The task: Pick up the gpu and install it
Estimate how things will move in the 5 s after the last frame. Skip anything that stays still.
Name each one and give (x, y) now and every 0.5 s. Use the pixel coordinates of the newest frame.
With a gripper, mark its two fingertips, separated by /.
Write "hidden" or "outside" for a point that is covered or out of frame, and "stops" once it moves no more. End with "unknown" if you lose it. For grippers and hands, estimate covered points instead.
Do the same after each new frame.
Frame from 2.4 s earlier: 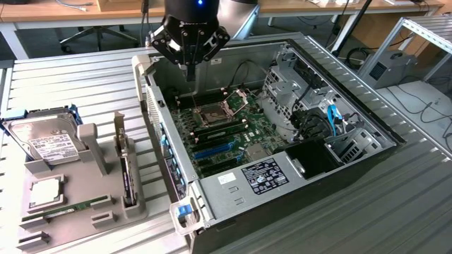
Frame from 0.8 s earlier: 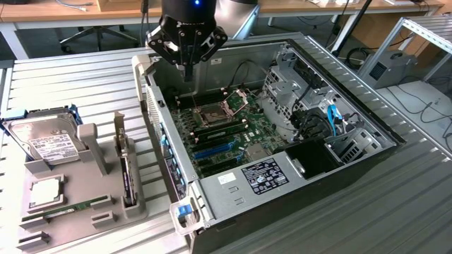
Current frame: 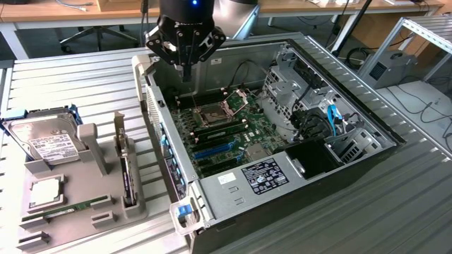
gripper: (186, 79)/(186, 79) (185, 79)/(185, 79) (185, 79)/(184, 79) (184, 79)/(184, 79) (183, 79)/(183, 79) (182, 79)/(181, 79) (181, 79)/(181, 79) (180, 80)/(180, 80) stops

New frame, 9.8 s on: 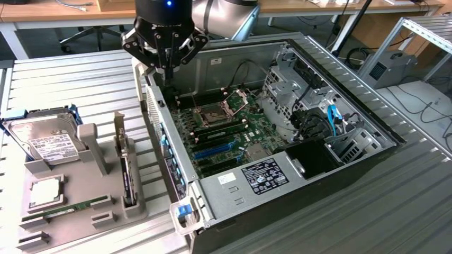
gripper: (169, 82)/(168, 82) (168, 82)/(168, 82) (167, 82)/(167, 82) (166, 82)/(165, 82) (164, 83)/(164, 83) (163, 83)/(163, 83) (162, 83)/(162, 83) (161, 83)/(161, 83) (160, 83)/(160, 83) stops

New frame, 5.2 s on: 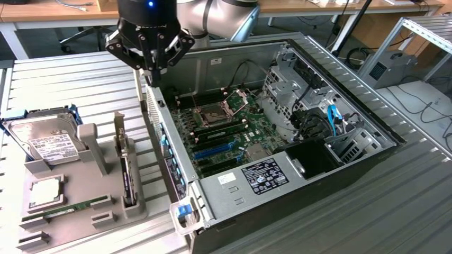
gripper: (157, 84)/(157, 84) (156, 84)/(155, 84) (153, 85)/(153, 85) (152, 85)/(151, 85) (150, 85)/(150, 85) (149, 85)/(148, 85) (148, 86)/(147, 86) (147, 86)/(146, 86) (145, 86)/(145, 86) stops

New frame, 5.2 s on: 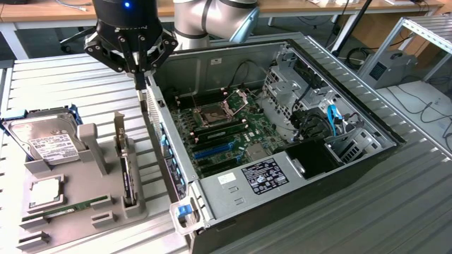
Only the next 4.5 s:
gripper: (142, 87)/(141, 87) (140, 87)/(140, 87) (139, 87)/(139, 87) (136, 88)/(136, 88) (134, 88)/(134, 88) (132, 88)/(132, 88) stops

